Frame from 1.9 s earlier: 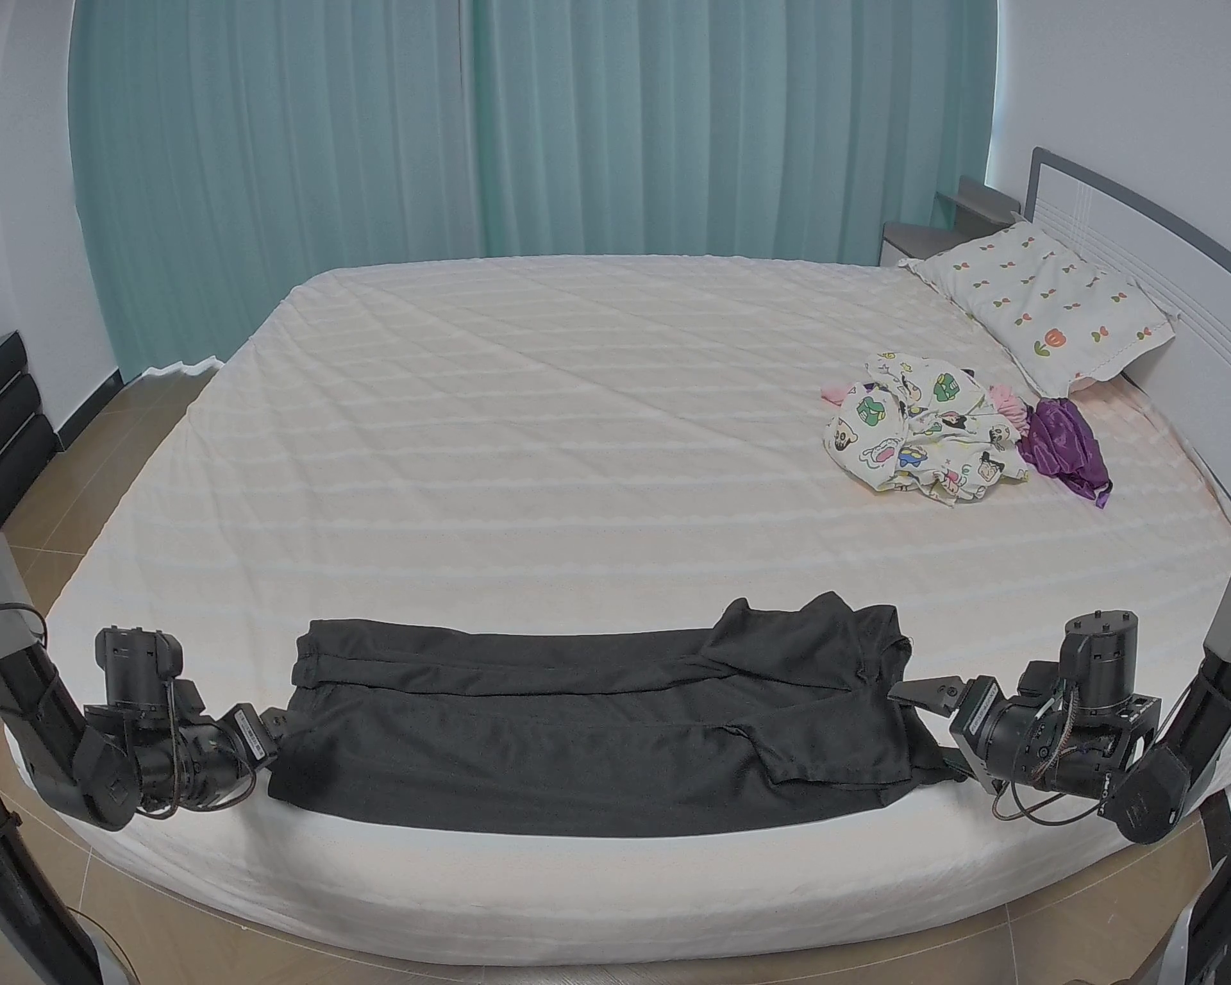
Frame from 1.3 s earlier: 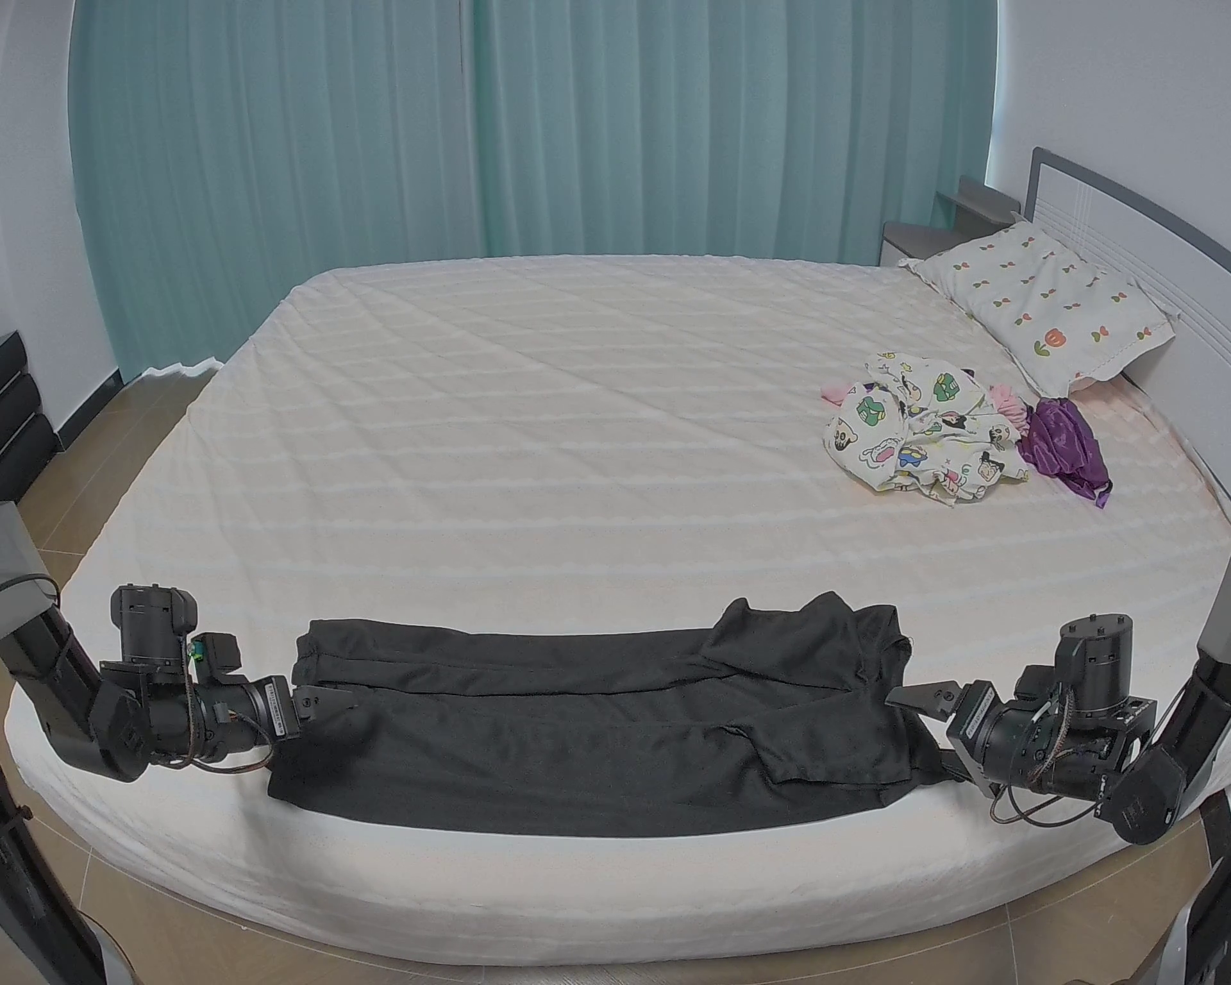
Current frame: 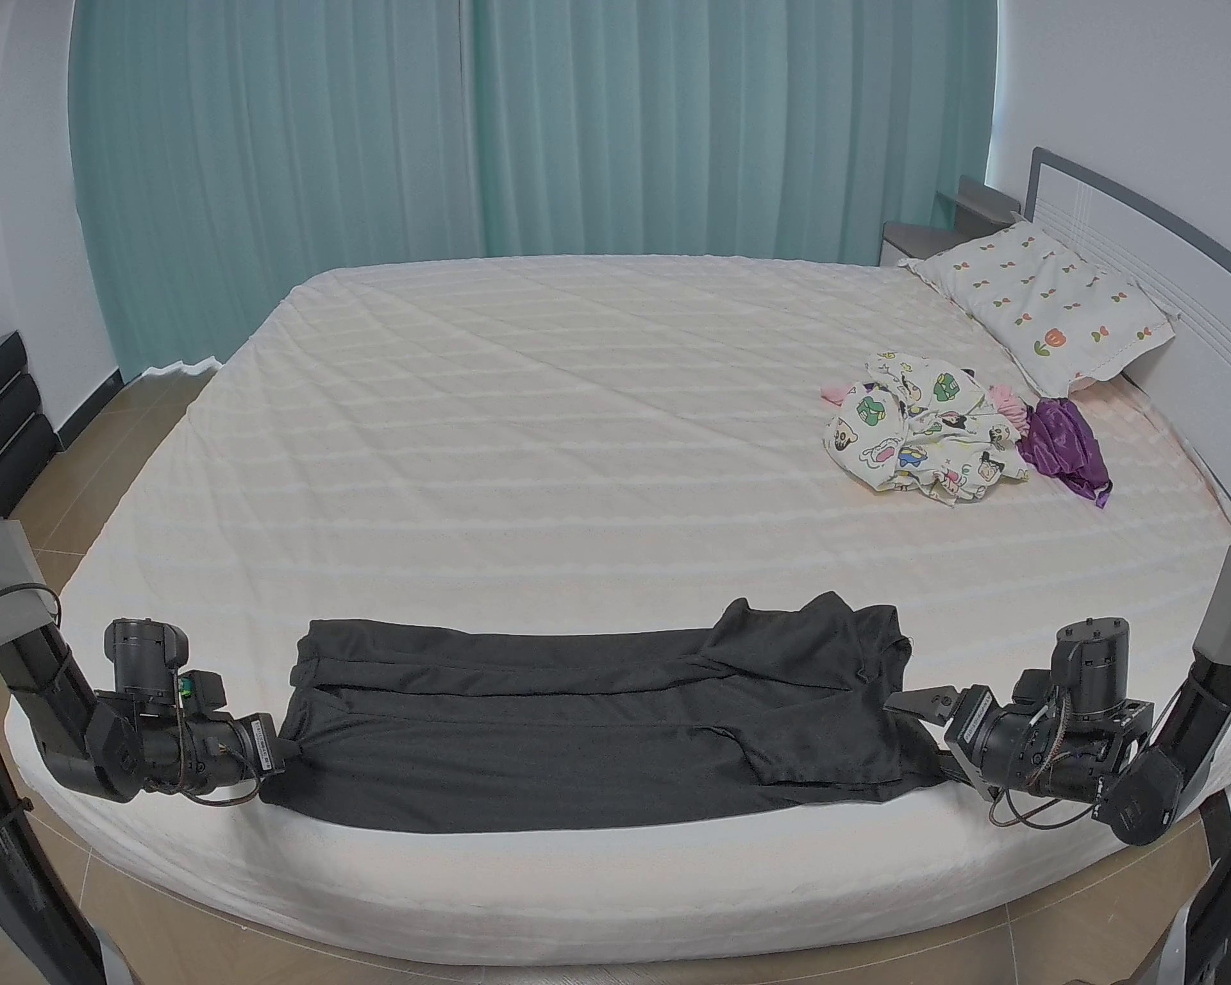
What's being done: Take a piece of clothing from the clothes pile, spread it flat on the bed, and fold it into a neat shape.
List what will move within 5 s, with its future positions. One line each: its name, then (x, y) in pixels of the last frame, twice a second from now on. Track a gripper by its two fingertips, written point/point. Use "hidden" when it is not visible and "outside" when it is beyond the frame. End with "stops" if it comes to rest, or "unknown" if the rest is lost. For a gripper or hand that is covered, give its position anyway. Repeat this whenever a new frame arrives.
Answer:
robot's left gripper: (294, 749)/(298, 748) (284, 756)/(297, 753) (253, 683)/(308, 636) (303, 669)/(364, 612) (332, 676)/(391, 616) (332, 683)/(391, 624) (347, 655)/(350, 652) (351, 619)/(353, 615) stops
robot's right gripper: (893, 696)/(935, 753) (893, 696)/(935, 754) (893, 696)/(935, 754) (891, 699)/(933, 756) (888, 703)/(931, 759) (888, 703)/(931, 759) (880, 672)/(923, 730) (810, 619)/(857, 695) (772, 619)/(813, 699) (778, 609)/(817, 686) (800, 640)/(802, 645)

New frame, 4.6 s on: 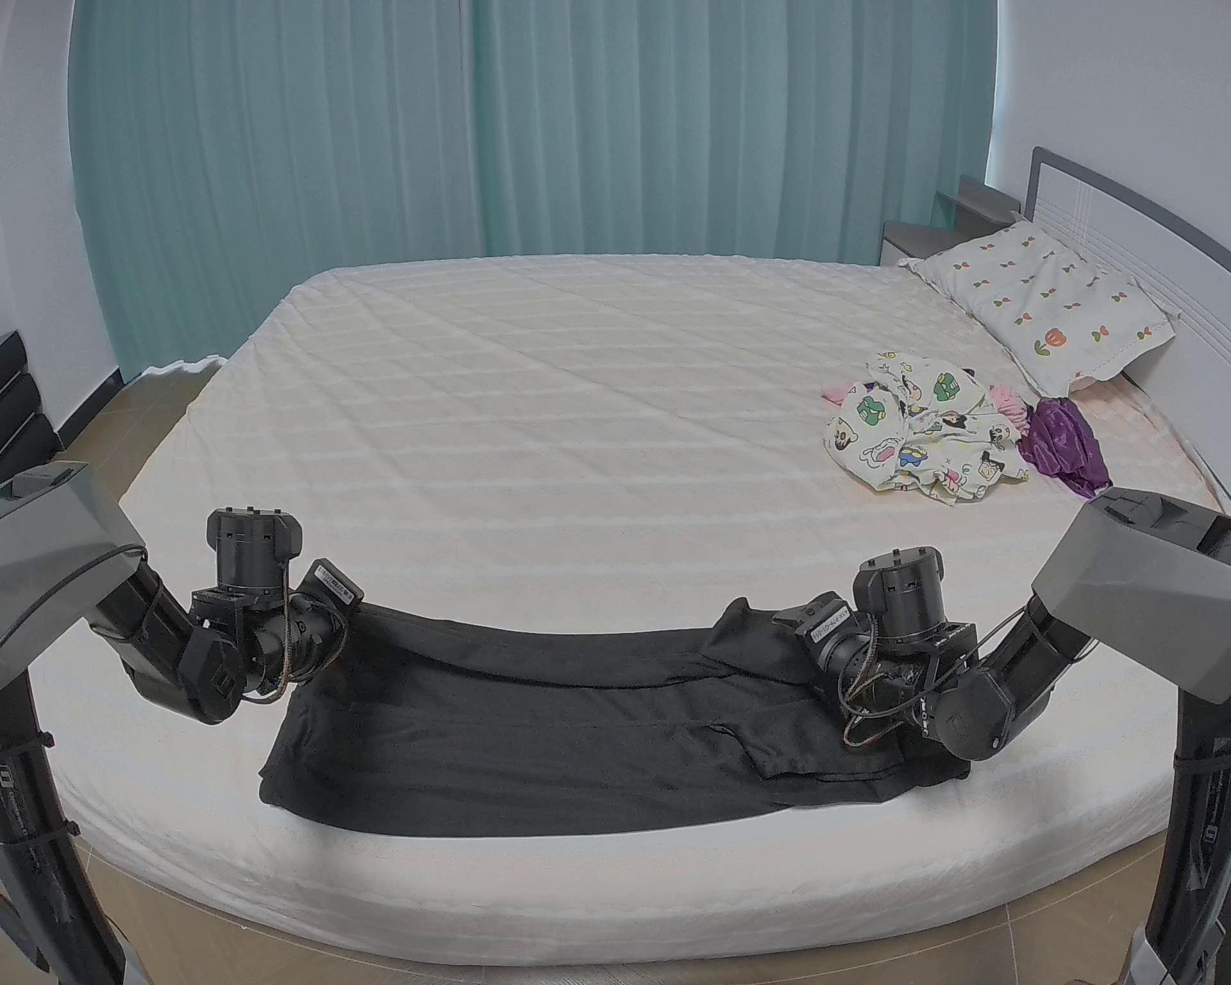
black garment: (604, 720) (604, 720) (600, 687) (602, 721) stops
robot's left gripper: (351, 609)/(354, 606) (352, 611)/(355, 608) (343, 542)/(345, 538) (343, 637)/(346, 634) (342, 682)/(352, 673) (292, 694)/(354, 645) (274, 664)/(337, 624) (289, 664)/(353, 630) (318, 666)/(322, 665) (299, 683)/(303, 682) (268, 701)/(329, 684)
robot's right gripper: (782, 612)/(814, 676) (800, 639)/(803, 643) (833, 548)/(835, 552) (841, 643)/(843, 646) (832, 672)/(841, 682) (847, 603)/(896, 667) (874, 625)/(912, 694) (881, 649)/(917, 717) stops

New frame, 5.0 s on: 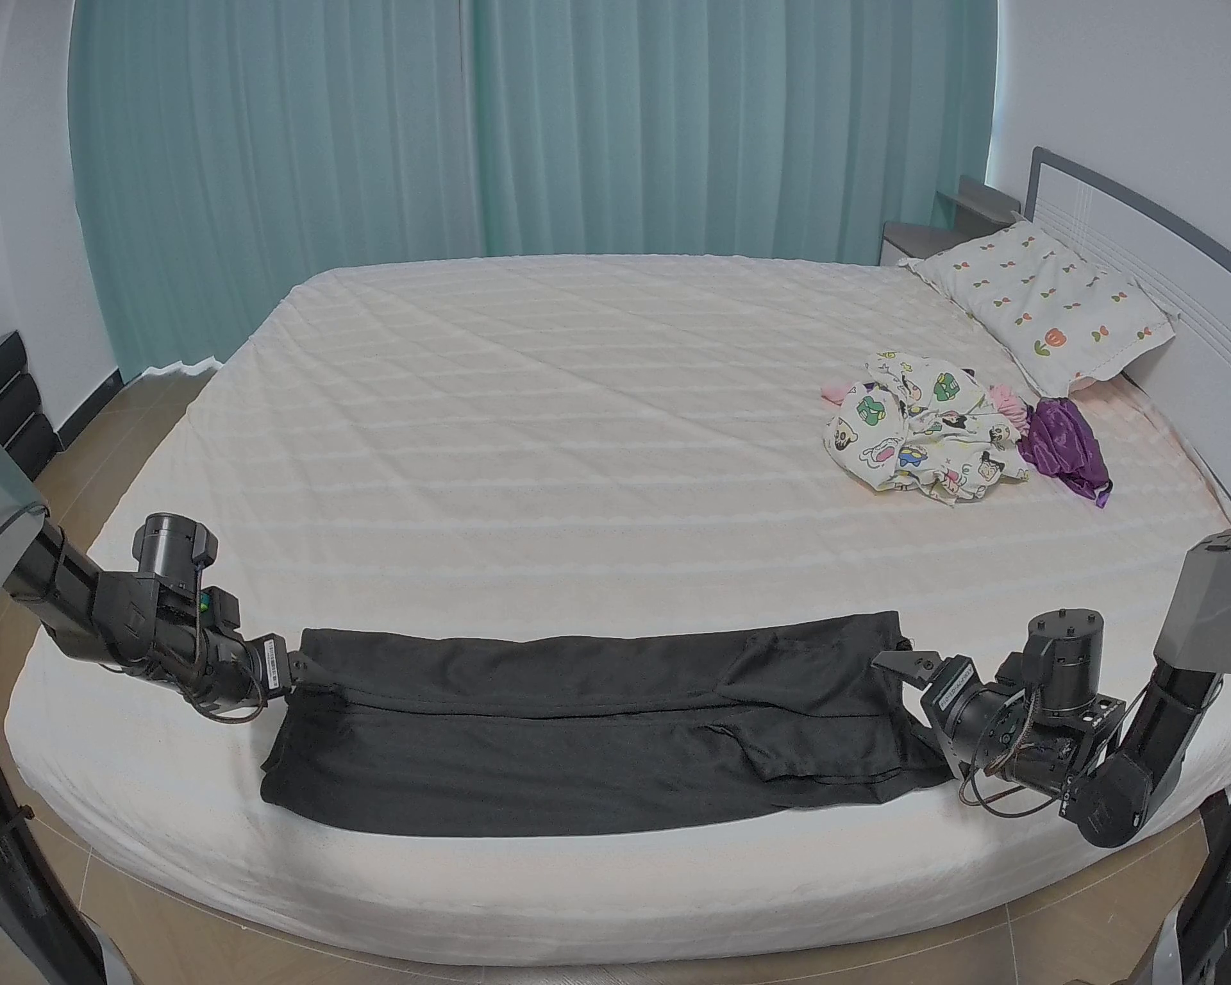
black garment: (600, 729) (600, 729) (600, 729) (600, 729) (587, 729) (571, 729) (560, 731) (566, 731) (550, 730) (498, 728) (441, 726)
robot's left gripper: (268, 701)/(329, 684) (273, 675)/(339, 666) (300, 684)/(360, 681) (326, 686)/(345, 685) (313, 680)/(317, 680) (265, 661)/(270, 661) (263, 662)/(268, 661) (345, 654)/(351, 651) (436, 641)/(442, 637) (520, 626)/(527, 622) (571, 622)/(578, 618)

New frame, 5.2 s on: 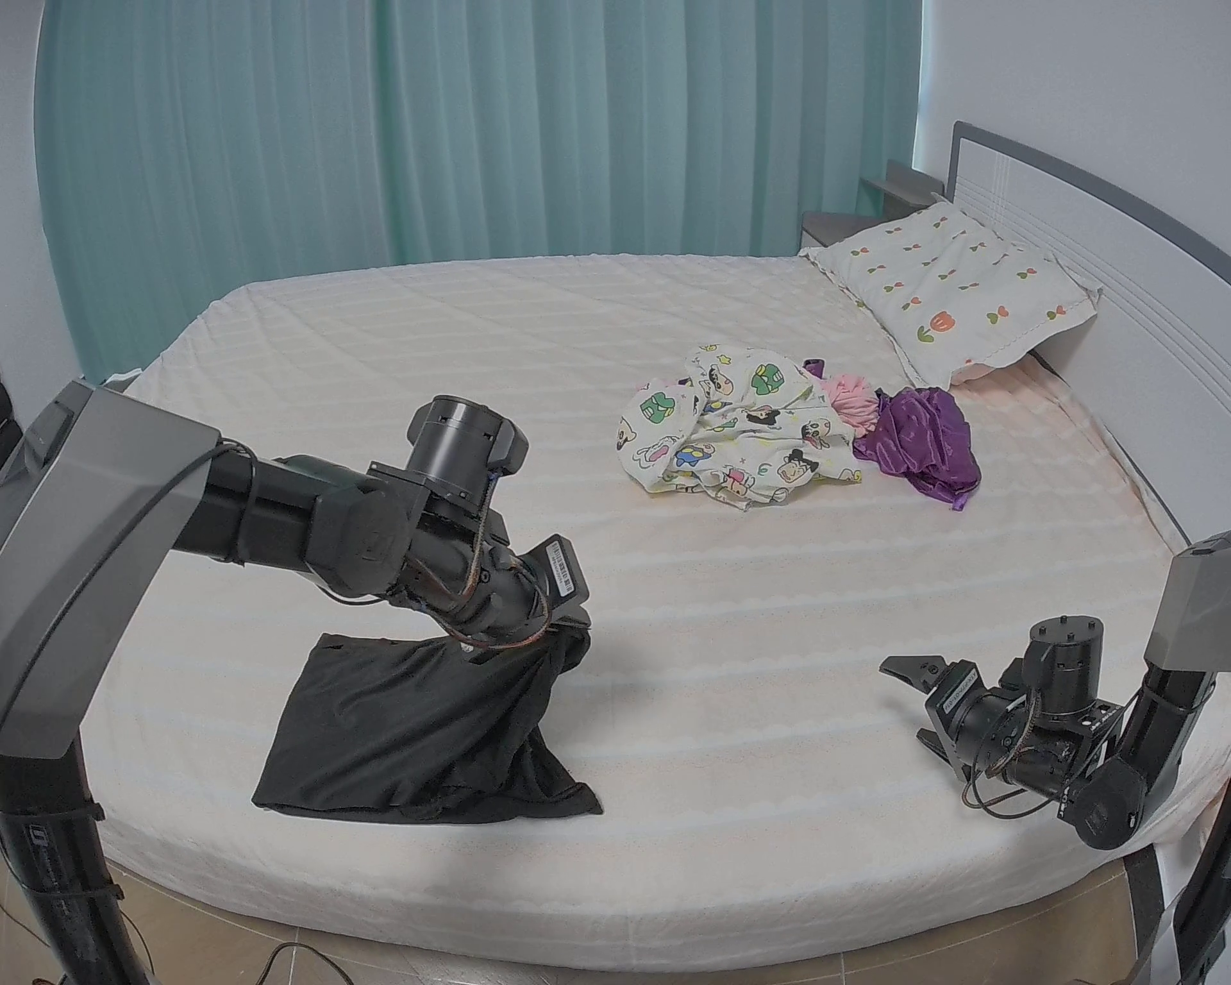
black garment: (419, 725) (431, 737) (433, 720) (483, 717) (533, 715) (578, 716) (600, 727) (600, 727) (597, 748) (594, 769) (592, 777)
robot's left gripper: (576, 626)/(584, 621) (503, 642)/(590, 584) (410, 679)/(481, 606) (367, 673)/(420, 589) (344, 679)/(387, 591) (352, 660)/(393, 574) (393, 662)/(440, 584) (418, 668)/(475, 598) (429, 688)/(486, 620) (437, 705)/(497, 640) (455, 702)/(482, 677)
robot's right gripper: (888, 659)/(922, 727) (887, 664)/(921, 731) (883, 671)/(918, 737) (875, 670)/(911, 735) (778, 638)/(829, 695) (743, 625)/(799, 681) (788, 637)/(839, 693) (800, 659)/(851, 714) (798, 662)/(849, 717) (794, 666)/(846, 719) (785, 675)/(839, 727)

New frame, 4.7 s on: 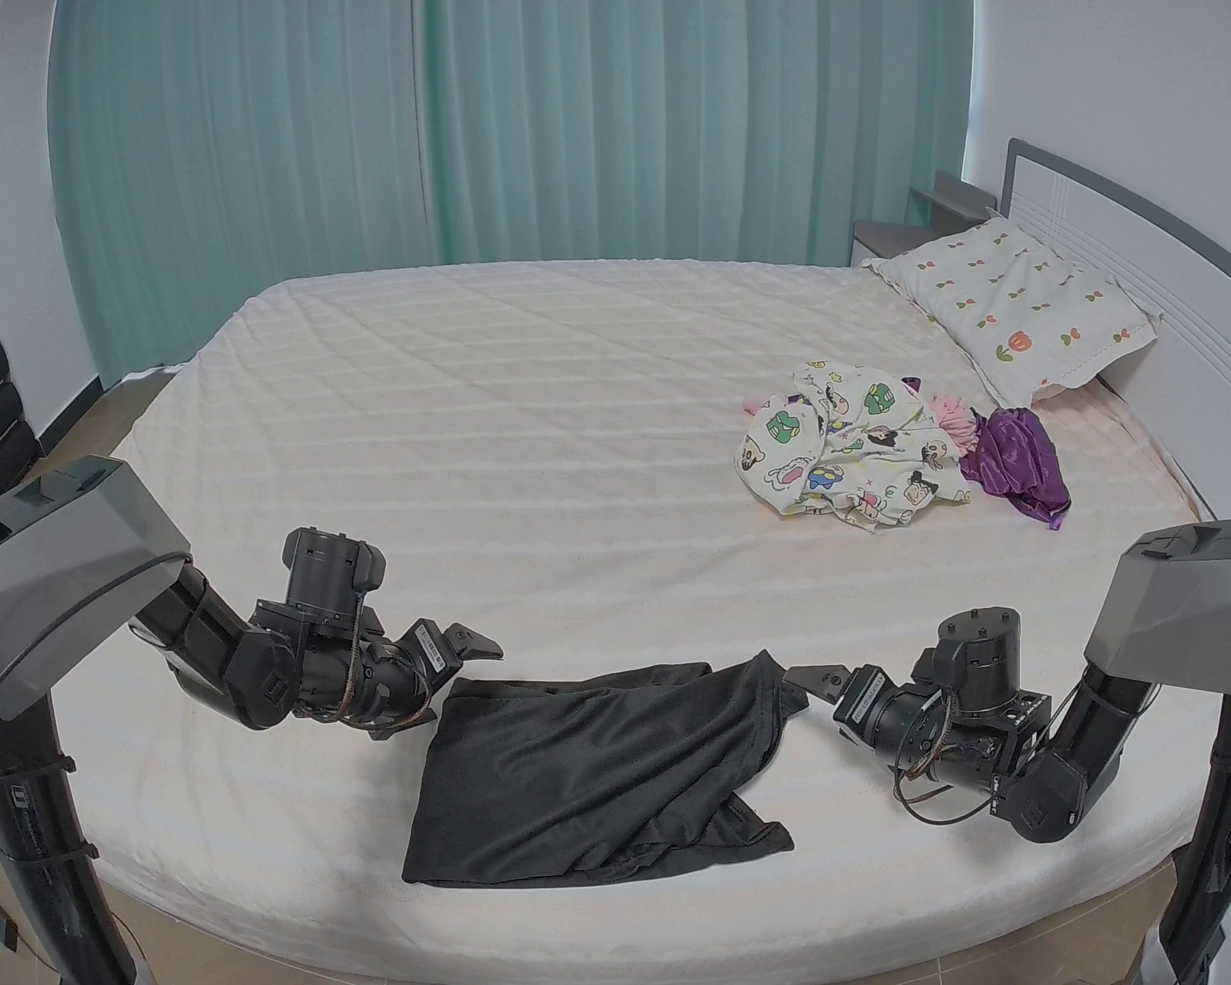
robot's left gripper: (436, 713)/(500, 653) (461, 694)/(465, 691) (425, 699)/(429, 695) (413, 699)/(417, 695) (414, 702)/(417, 697) (416, 707)/(420, 702) (417, 710)/(421, 706) (417, 712)/(421, 708) (417, 712)/(421, 708) (412, 705)/(416, 700) (411, 700)/(415, 696)
robot's right gripper: (793, 668)/(844, 722) (778, 680)/(833, 731) (739, 713)/(802, 753) (682, 730)/(750, 752) (706, 772)/(710, 773) (769, 738)/(773, 739) (768, 727)/(814, 751) (723, 685)/(787, 714) (715, 644)/(754, 666) (754, 626)/(757, 629) (739, 607)/(781, 641)

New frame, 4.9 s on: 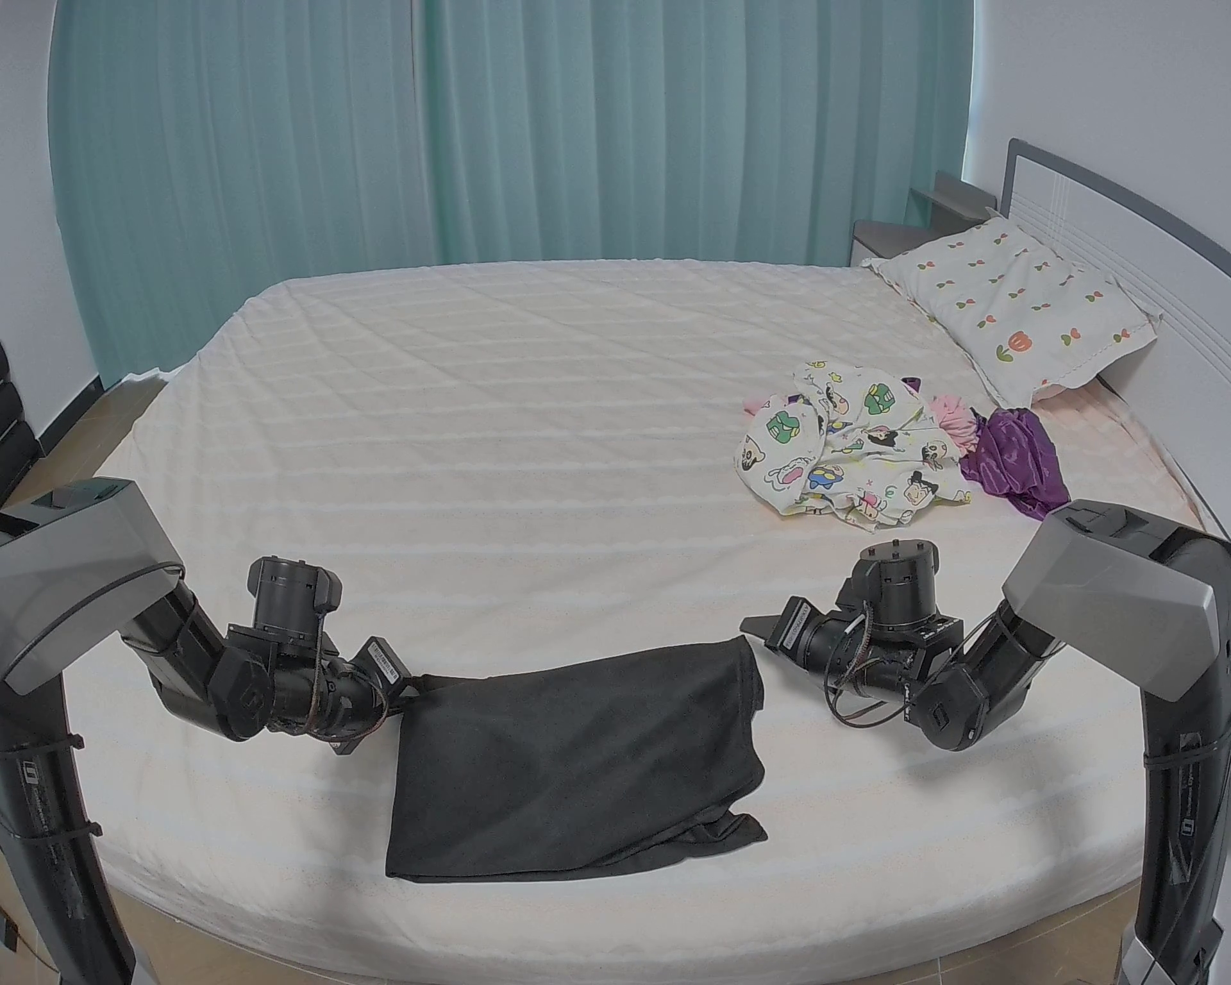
robot's right gripper: (747, 618)/(769, 635) (730, 682)/(791, 721) (669, 778)/(743, 792) (661, 784)/(728, 788) (700, 802)/(704, 802) (725, 830)/(729, 830) (718, 822)/(768, 819) (708, 792)/(765, 799) (754, 803)/(757, 803) (766, 806)/(776, 808) (729, 798)/(784, 806)

